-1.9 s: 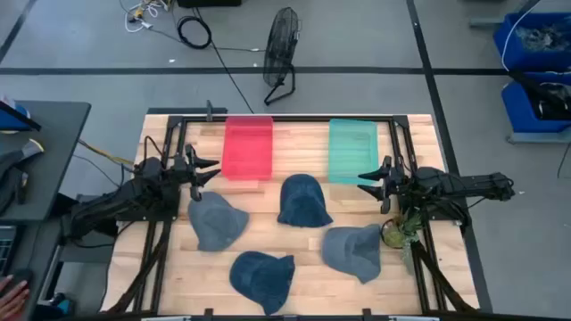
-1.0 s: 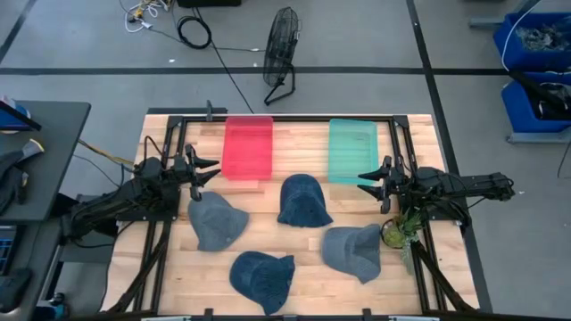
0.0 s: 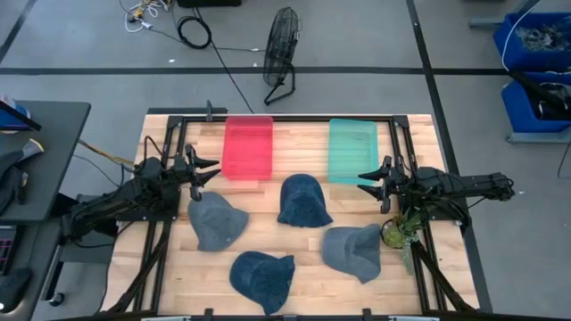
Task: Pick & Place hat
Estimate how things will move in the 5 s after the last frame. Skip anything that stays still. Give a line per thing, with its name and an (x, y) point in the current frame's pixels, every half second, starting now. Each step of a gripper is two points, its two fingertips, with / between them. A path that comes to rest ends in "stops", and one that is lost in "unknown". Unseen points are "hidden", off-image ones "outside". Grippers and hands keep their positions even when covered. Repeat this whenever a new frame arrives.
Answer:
robot's left gripper: (219, 163)/(220, 170) (219, 163)/(220, 170) (219, 163)/(220, 170) (219, 163)/(220, 170) (219, 163)/(220, 170) (219, 163)/(220, 170) (219, 163)/(220, 170) (219, 162)/(220, 169) (219, 161)/(220, 169) (216, 158)/(217, 164) (208, 147)/(210, 156)
robot's right gripper: (357, 186)/(358, 177) (357, 186)/(358, 177) (357, 186)/(358, 177) (357, 186)/(358, 177) (357, 186)/(358, 177) (357, 186)/(358, 177) (357, 186)/(358, 177) (357, 186)/(358, 177) (357, 186)/(358, 177) (357, 186)/(358, 177) (362, 170)/(364, 161)

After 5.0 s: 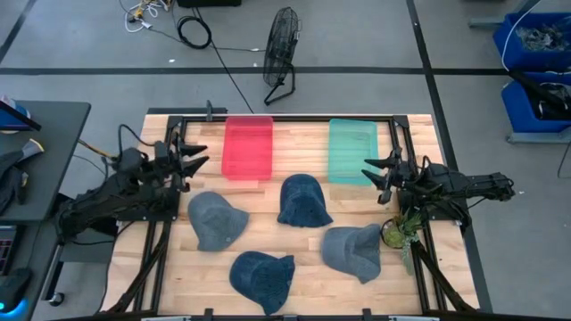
dark blue cap: (303, 202) (303, 202) (303, 202) (303, 200) (305, 192) (344, 154) (358, 146) (357, 145) (348, 144) stops
robot's left gripper: (208, 147)/(210, 156) (221, 135)/(224, 145) (226, 132)/(230, 142) (230, 134)/(233, 144) stops
robot's right gripper: (362, 170)/(364, 161) (357, 175)/(358, 165) (313, 194)/(314, 184) (303, 201)/(303, 192) (306, 188)/(306, 187) (357, 141)/(357, 141) (360, 138)/(360, 138) (355, 138)/(355, 138) (346, 133)/(346, 130) (352, 134)/(353, 126) (339, 152)/(340, 144)

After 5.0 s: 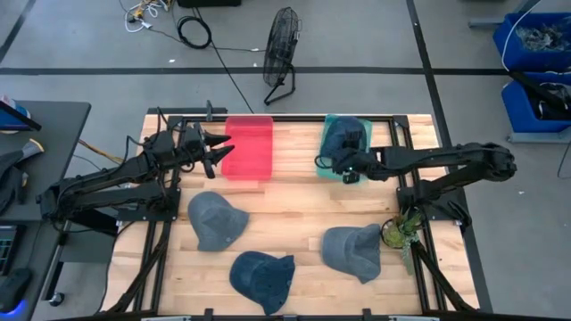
grey cap: (217, 221) (217, 221) (217, 221) (217, 221) (217, 221) (217, 221) (217, 221) (229, 200) (244, 174) (252, 146) (246, 144)
robot's left gripper: (231, 137)/(234, 146) (232, 140)/(234, 150) (235, 149)/(236, 159) (240, 169)/(238, 180) (247, 186)/(248, 194) (227, 206)/(228, 213) (216, 204)/(218, 211) (234, 207)/(234, 207) (242, 164)/(242, 165) (250, 140)/(250, 140) (246, 137)/(246, 137)
robot's right gripper: (339, 152)/(340, 144) (326, 181)/(326, 172) (321, 180)/(321, 169) (326, 187)/(327, 176) (325, 193)/(325, 182) stops

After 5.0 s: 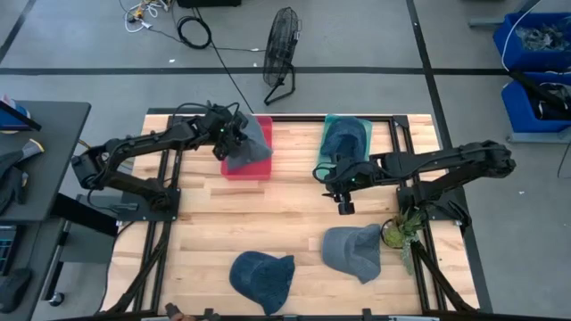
grey cap: (246, 144) (236, 149) (239, 152) stops
grey cap: (353, 251) (353, 251) (353, 251) (353, 251) (353, 251) (351, 248) (342, 231) (326, 206) (306, 175) (286, 144) (276, 140)
red plastic tray: (247, 148) (234, 154) stops
robot's left gripper: (246, 137)/(246, 137) (237, 148)/(237, 148) (244, 140)/(243, 144) (252, 136)/(253, 141) (257, 137)/(258, 144) (258, 136)/(259, 144) (262, 140)/(263, 148) (271, 163)/(271, 171) (271, 154)/(273, 163) (271, 143)/(274, 151) (268, 135)/(272, 143)
robot's right gripper: (324, 195)/(322, 184) (319, 195)/(318, 184) (319, 196)/(320, 185) (331, 200)/(331, 189) (355, 234)/(353, 224) (362, 240)/(360, 230) (358, 229)/(358, 228) (330, 179)/(331, 179) (307, 144)/(308, 144) (303, 142)/(303, 142) (293, 150)/(293, 150)

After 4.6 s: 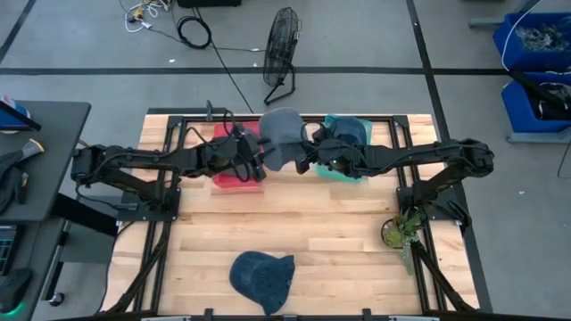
grey cap: (282, 138) (275, 141) (267, 143) (260, 145) (246, 146) (237, 148) (238, 151) stops
dark blue cap: (263, 280) (263, 280) (263, 280) (263, 280) (263, 280) (263, 280) (263, 280) (263, 280) (263, 280) (263, 280) (271, 252)
robot's left gripper: (270, 141)/(274, 149) (268, 135)/(271, 142) (270, 141)/(270, 141) (249, 135)/(249, 135) (227, 140)/(227, 140) (227, 147)/(229, 148) (232, 144)/(237, 147) (232, 143)/(237, 148) (236, 148)/(240, 153) stops
robot's right gripper: (300, 143)/(301, 143) (292, 151)/(293, 150) (294, 152)/(294, 151) (300, 156)/(304, 150) (301, 158)/(306, 150) (302, 159)/(307, 151) (300, 189)/(301, 179) (291, 249)/(286, 239) (284, 263)/(280, 255) (285, 263)/(282, 257) (277, 245)/(277, 244)

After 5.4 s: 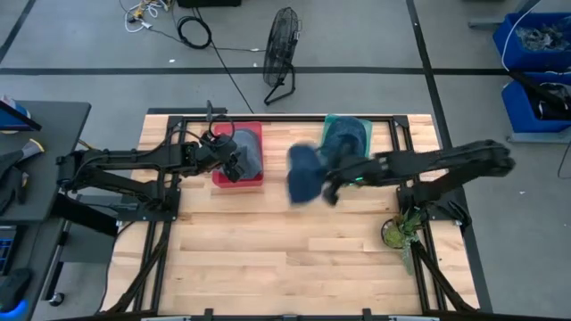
dark blue cap: (307, 173) (359, 141) (347, 142) (344, 147) stops
robot's left gripper: (235, 149)/(239, 153) (235, 149)/(239, 153) (235, 148)/(239, 153) (235, 148)/(239, 153) (232, 145)/(236, 150) (191, 142)/(194, 148) (202, 157)/(204, 163) (200, 156)/(201, 162) (206, 159)/(208, 165) (215, 163)/(216, 169) (216, 165)/(218, 171)
robot's right gripper: (315, 175)/(315, 175) (365, 140)/(365, 140) (355, 126)/(355, 126) (361, 150)/(363, 149) (357, 152)/(363, 145) (368, 140)/(374, 132) (352, 174)/(353, 166) (354, 187)/(354, 183) (353, 190)/(353, 187) stops

